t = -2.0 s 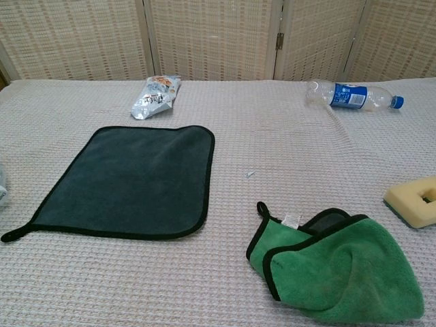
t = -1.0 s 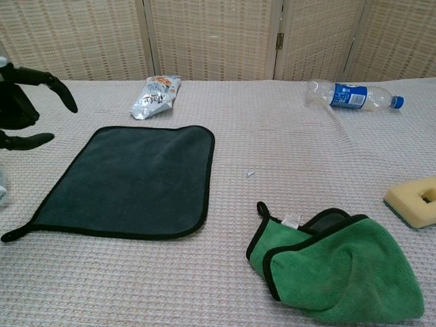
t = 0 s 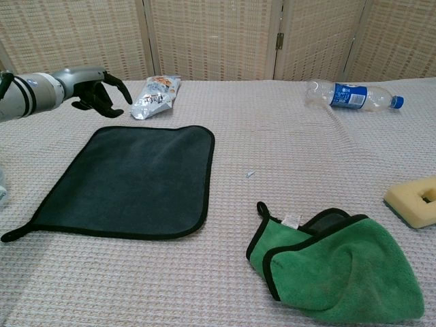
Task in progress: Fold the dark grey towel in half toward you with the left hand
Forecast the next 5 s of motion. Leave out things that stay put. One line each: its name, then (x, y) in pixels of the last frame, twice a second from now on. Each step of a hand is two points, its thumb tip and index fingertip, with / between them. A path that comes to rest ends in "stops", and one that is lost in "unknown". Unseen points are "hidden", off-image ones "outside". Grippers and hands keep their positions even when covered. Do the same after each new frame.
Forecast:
left robot hand: (123, 112)/(131, 103) (140, 128)/(148, 118) (144, 132)/(152, 120) (141, 135)/(148, 124) (139, 135)/(144, 128) (137, 134)/(142, 129) (134, 133)/(137, 127) (131, 133)/(130, 127) (128, 123)/(126, 118) (125, 119)/(123, 114) (116, 136)/(112, 130)

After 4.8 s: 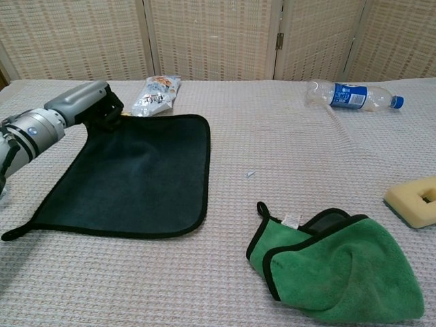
dark grey and yellow towel: (129, 176) (127, 189) (125, 198) (125, 201) stops
left robot hand: (119, 123)/(115, 119) (111, 155)/(108, 147) (87, 193)/(84, 186) (79, 206)/(78, 196) (76, 219)/(92, 190) (72, 231)/(103, 183) (66, 230)/(103, 172) (78, 215)/(116, 179) (110, 242)/(147, 207) (122, 257)/(159, 222) (129, 262)/(165, 227)

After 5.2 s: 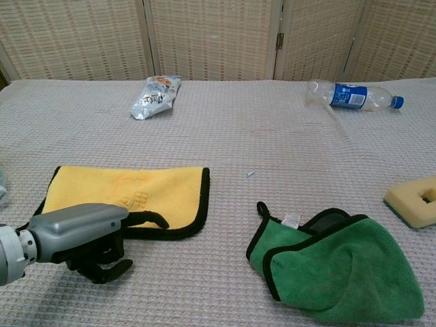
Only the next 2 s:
left robot hand: (131, 262)/(168, 227) (140, 277)/(180, 239) (126, 228)/(165, 181) outside outside

